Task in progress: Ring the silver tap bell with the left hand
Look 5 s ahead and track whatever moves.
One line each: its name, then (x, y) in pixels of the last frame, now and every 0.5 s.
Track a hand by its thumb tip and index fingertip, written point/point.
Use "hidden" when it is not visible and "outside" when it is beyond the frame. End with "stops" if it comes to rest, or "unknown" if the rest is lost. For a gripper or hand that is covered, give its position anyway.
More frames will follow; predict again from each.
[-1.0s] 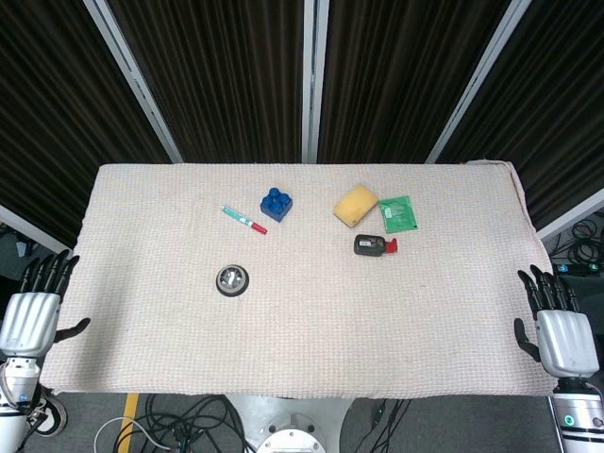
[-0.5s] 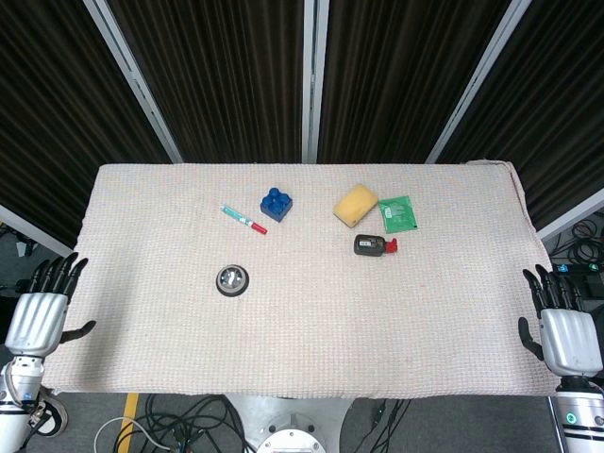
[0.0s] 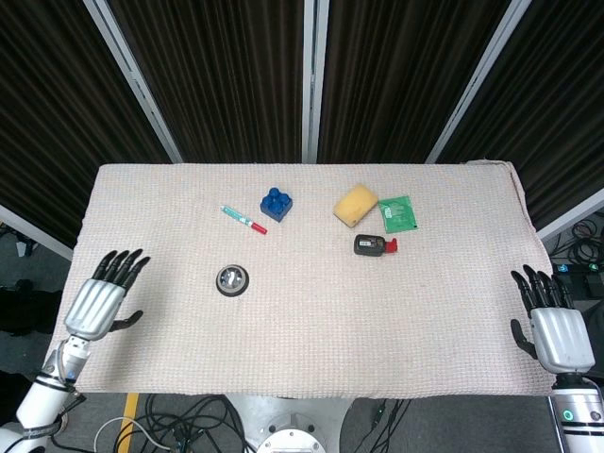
left robot hand: (142, 312)/(149, 258) (197, 316)/(218, 267) (220, 318)/(228, 263) (232, 329)/(239, 272) (235, 334)/(241, 278) (236, 337)/(243, 281) (236, 331)/(243, 275) (238, 328)/(243, 271) (235, 333)/(242, 277) (235, 333)/(242, 277) (224, 311)/(225, 253)

